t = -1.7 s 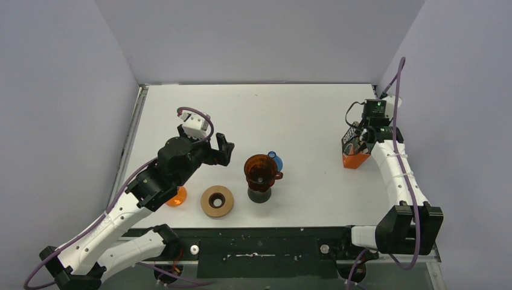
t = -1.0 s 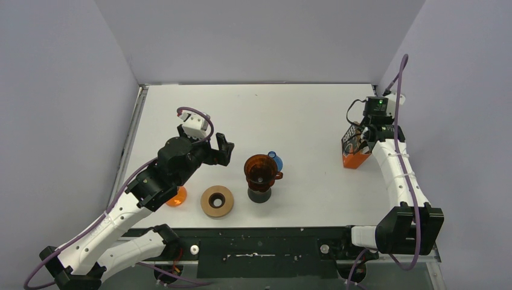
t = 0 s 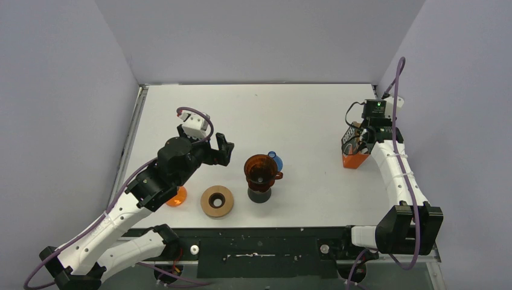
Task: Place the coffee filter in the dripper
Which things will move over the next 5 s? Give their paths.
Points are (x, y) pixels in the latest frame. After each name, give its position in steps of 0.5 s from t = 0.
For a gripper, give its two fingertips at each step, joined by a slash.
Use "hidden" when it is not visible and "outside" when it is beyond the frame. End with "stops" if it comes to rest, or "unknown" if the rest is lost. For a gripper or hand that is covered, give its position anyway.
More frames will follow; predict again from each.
brown paper coffee filter: (359, 137) (359, 137) (359, 137) (359, 137) (359, 136) (358, 131) (355, 118) (337, 102) (304, 91) (277, 85) (247, 98)
robot's left gripper: (208, 137)/(233, 143) (208, 137)/(233, 143) (208, 137)/(233, 143) (208, 137)/(233, 143) (208, 137)/(232, 143) (207, 136)/(232, 143) (207, 136)/(232, 142) (207, 137)/(233, 143) (222, 137)/(245, 144) (236, 123)/(248, 130) (243, 119)/(247, 130)
robot's right gripper: (370, 131)/(377, 135) (370, 132)/(378, 137) (367, 131)/(375, 135) (365, 131)/(370, 133) (365, 131)/(367, 131) (366, 124)/(368, 124) (367, 108)/(369, 109) (348, 94)/(349, 95) (313, 87)/(314, 87) (296, 84)/(297, 83) (267, 93)/(267, 92)

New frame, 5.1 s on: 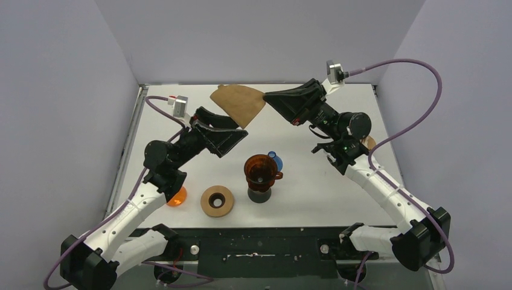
brown paper coffee filter: (238, 104) (230, 108) (231, 110) (232, 113) (234, 119) (238, 132) (243, 149) (248, 165) (253, 176) stops
robot's left gripper: (243, 118)/(246, 130) (243, 117)/(244, 128) (243, 119)/(242, 127) (242, 121)/(242, 122) (242, 123)/(242, 124) (247, 143)/(247, 144) (248, 159)/(248, 160) (249, 178)/(249, 179) (253, 186)/(253, 187) (253, 188)/(253, 189) (254, 190)/(254, 191)
robot's right gripper: (264, 95)/(264, 94) (258, 98)/(258, 98) (259, 98)/(259, 97) (262, 102)/(262, 101) (270, 110)/(274, 103) (278, 119)/(291, 106) (269, 139)/(277, 126) (259, 151)/(262, 141) (255, 157)/(256, 149) (254, 167)/(254, 160) (254, 170)/(253, 163)

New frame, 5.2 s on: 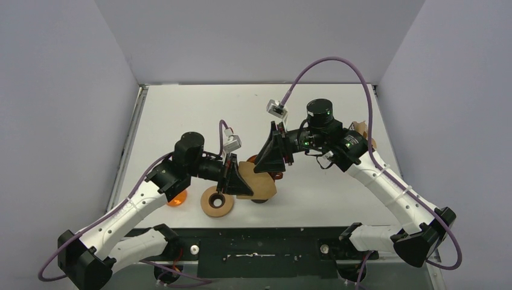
robot's right gripper: (254, 170)/(254, 163) (254, 171)/(255, 164) (259, 173)/(258, 163) (257, 173)/(257, 163) (253, 178)/(254, 167) (255, 171)/(258, 158) (253, 175)/(255, 163) (253, 179)/(255, 168) stops

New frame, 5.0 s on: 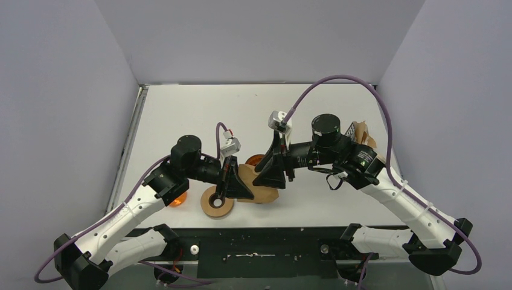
brown paper coffee filter: (255, 185) (254, 186) (253, 187) (252, 188) (252, 188) (253, 188) (253, 188) (254, 187) (254, 184) (257, 172) (259, 155)
robot's left gripper: (254, 195)/(254, 196) (253, 197)/(252, 198) (252, 198)/(252, 199) (251, 199)/(251, 201) (252, 199)/(251, 201) (252, 199)/(251, 201) (252, 198)/(252, 200) (253, 195)/(253, 196) (254, 191)/(254, 196) (240, 166)/(248, 182) (226, 156)/(241, 168)
robot's right gripper: (253, 182)/(254, 170) (252, 180)/(254, 168) (250, 180)/(252, 168) (248, 179)/(251, 167) (252, 180)/(253, 168) (253, 181)/(254, 170) (252, 184)/(253, 174) (253, 185)/(253, 181) (256, 181)/(256, 180) (262, 170)/(262, 168) (259, 157)/(259, 155)

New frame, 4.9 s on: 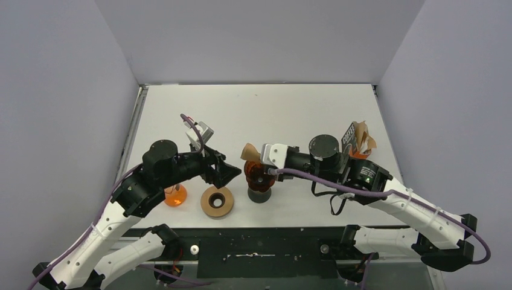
brown paper coffee filter: (258, 155) (267, 149) (270, 151) (264, 158) (255, 162) (249, 165) (248, 164) (247, 156) (245, 151) (240, 155) (233, 151)
robot's left gripper: (226, 156)/(241, 169) (225, 154)/(240, 162) (236, 142)/(241, 142) (243, 149)/(244, 148) (244, 153)/(244, 153) (245, 156)/(244, 156) (244, 155)/(244, 156) (243, 145)/(243, 145) (240, 141)/(239, 141) (233, 145)/(233, 146) (226, 144)/(225, 145)
robot's right gripper: (259, 158)/(260, 156) (258, 153)/(258, 152) (270, 155)/(270, 154) (263, 168)/(262, 167) (252, 175)/(252, 175) (247, 177)/(247, 177) (252, 175)/(250, 174) (270, 175)/(272, 164) (267, 171)/(283, 149) (259, 166)/(272, 151) (260, 147)/(269, 137)

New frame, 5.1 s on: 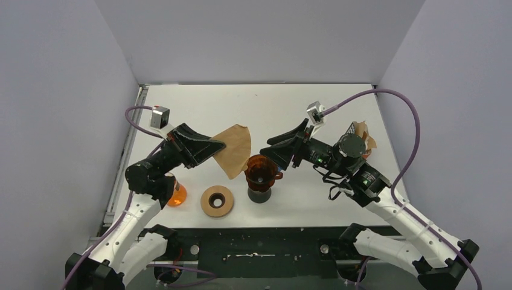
brown paper coffee filter: (232, 150) (232, 141) (232, 139) (231, 139) (231, 139) (230, 139) (230, 139) (228, 138) (228, 139) (239, 139) (252, 128)
robot's left gripper: (225, 141)/(224, 142) (225, 134)/(224, 134) (225, 131)/(225, 132) (225, 131)/(224, 131) (224, 132)/(223, 132) (224, 133)/(223, 133) (224, 134)/(223, 134) (221, 132)/(220, 133) (221, 133)/(220, 134) (226, 136)/(222, 136) (227, 132)/(228, 131)
robot's right gripper: (261, 149)/(267, 140) (256, 152)/(258, 146) (249, 151)/(250, 146) (245, 152)/(245, 149) (240, 153)/(241, 149) (239, 152)/(239, 149) (239, 148)/(240, 144) (237, 151)/(238, 147) (237, 152)/(237, 151) (243, 155)/(243, 154) (252, 145)/(253, 143)

